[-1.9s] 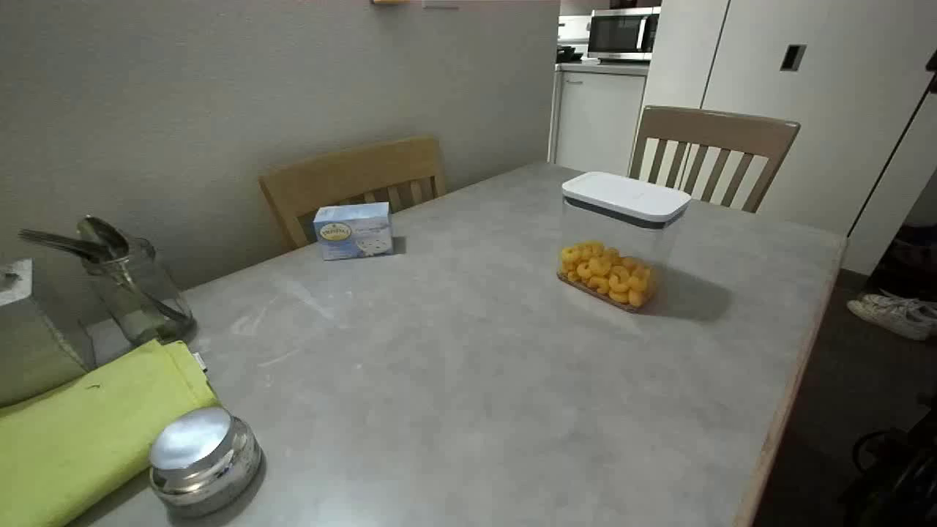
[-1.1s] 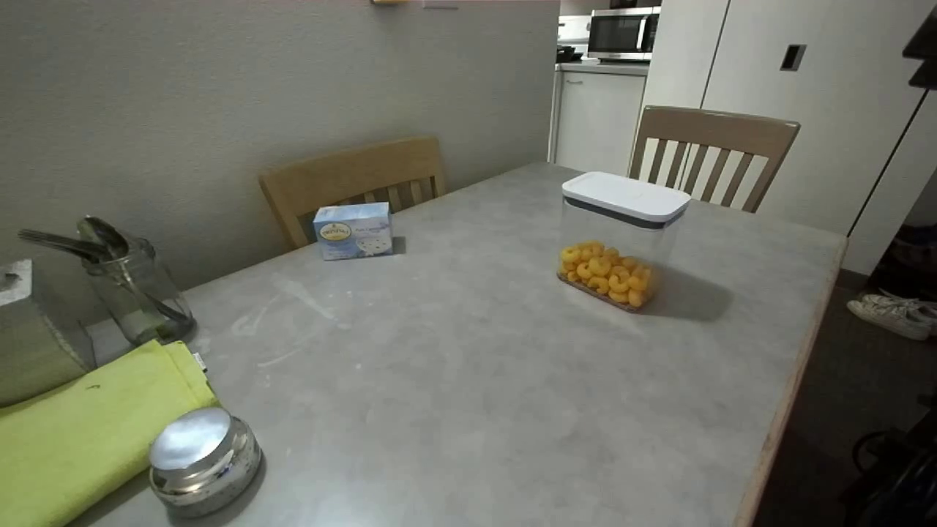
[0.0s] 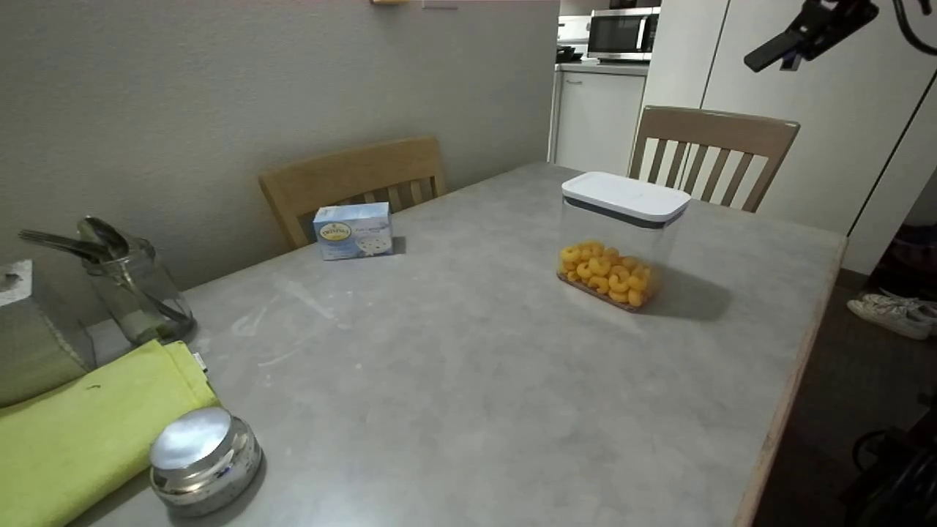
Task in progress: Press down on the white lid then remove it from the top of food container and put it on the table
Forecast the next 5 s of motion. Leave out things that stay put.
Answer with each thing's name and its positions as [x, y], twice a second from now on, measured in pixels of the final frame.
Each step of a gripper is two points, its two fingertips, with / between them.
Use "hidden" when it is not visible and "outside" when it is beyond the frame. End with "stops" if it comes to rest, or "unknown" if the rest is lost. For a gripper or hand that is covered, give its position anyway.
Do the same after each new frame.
gripper: [752, 64]/outside [749, 55]/outside [720, 38]/outside [745, 59]/[743, 2] [754, 50]/outside [789, 83]/[787, 40] [747, 98]/[737, 81] [718, 103]/[703, 86] [690, 128]/[666, 117] [651, 163]/[636, 165] [624, 167]/[622, 167]

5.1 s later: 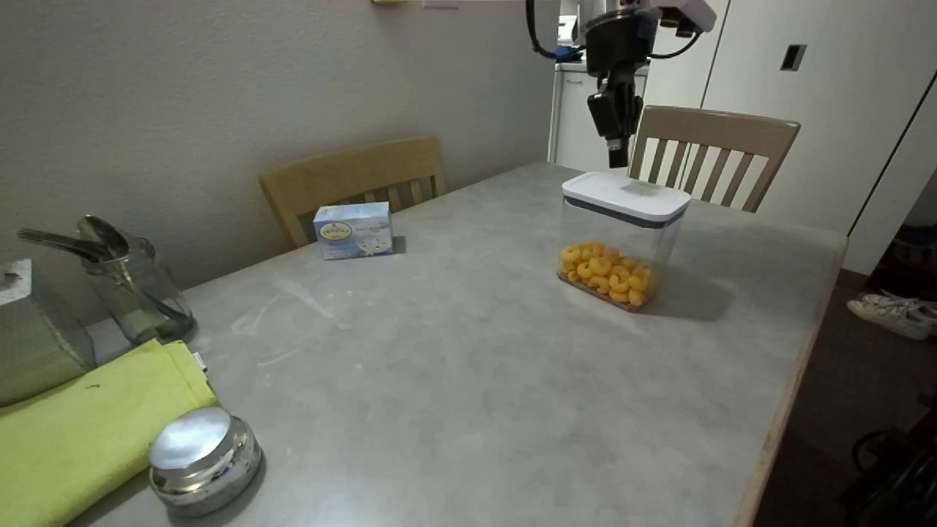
gripper: [619, 168]/[618, 169] [610, 191]/[610, 191] [621, 189]/[620, 189] [618, 194]/[618, 194] [620, 195]/[620, 195] [633, 176]/[632, 176] [641, 180]/[628, 179] [652, 180]/[621, 179] [653, 181]/[621, 181] [664, 187]/[638, 191] [661, 192]/[648, 195]

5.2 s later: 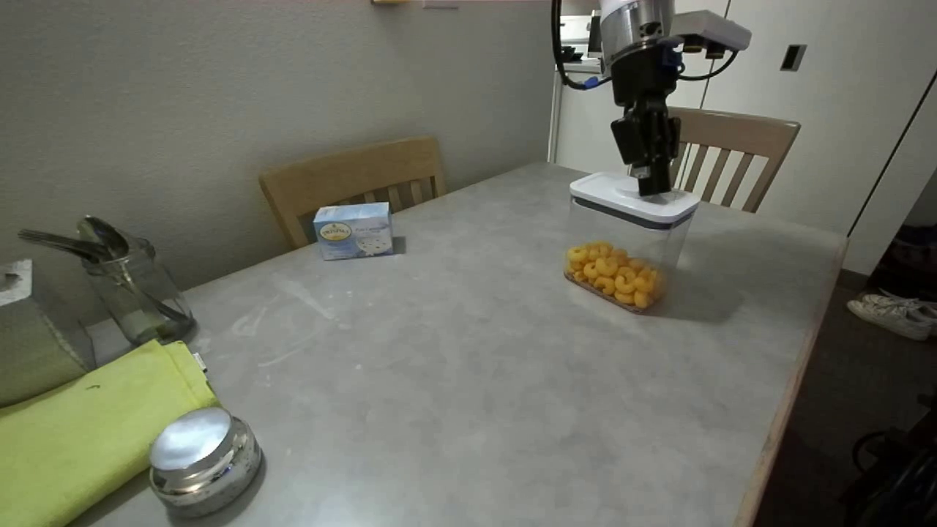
white rectangular lid: [634, 199] [634, 199] [634, 199] [634, 199] [633, 199] [631, 200] [630, 201] [631, 172] [628, 140] [591, 125] [549, 146]
gripper: [661, 193]/[649, 196] [662, 191]/[643, 195] [664, 186]/[638, 192] [658, 187]/[636, 191] [653, 183]/[630, 188] [649, 190]/[630, 194] [648, 190]/[630, 194] [651, 176]/[634, 182] [648, 123]/[632, 129] [609, 110]/[593, 115] [567, 131]/[551, 137]

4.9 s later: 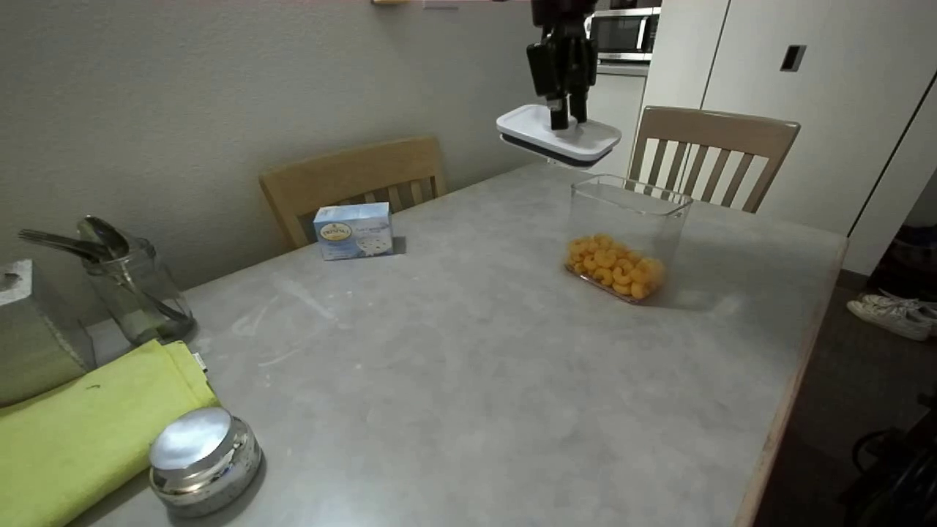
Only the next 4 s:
white rectangular lid: [558, 136] [525, 175] [511, 230] [505, 277] [520, 306] [531, 319] stops
gripper: [577, 123]/[561, 129] [543, 163]/[525, 167] [530, 217]/[510, 224] [522, 261]/[499, 272] [538, 293]/[514, 305] [552, 305]/[523, 319] [565, 271]/[519, 290] [567, 235]/[519, 251] [570, 213]/[525, 227]

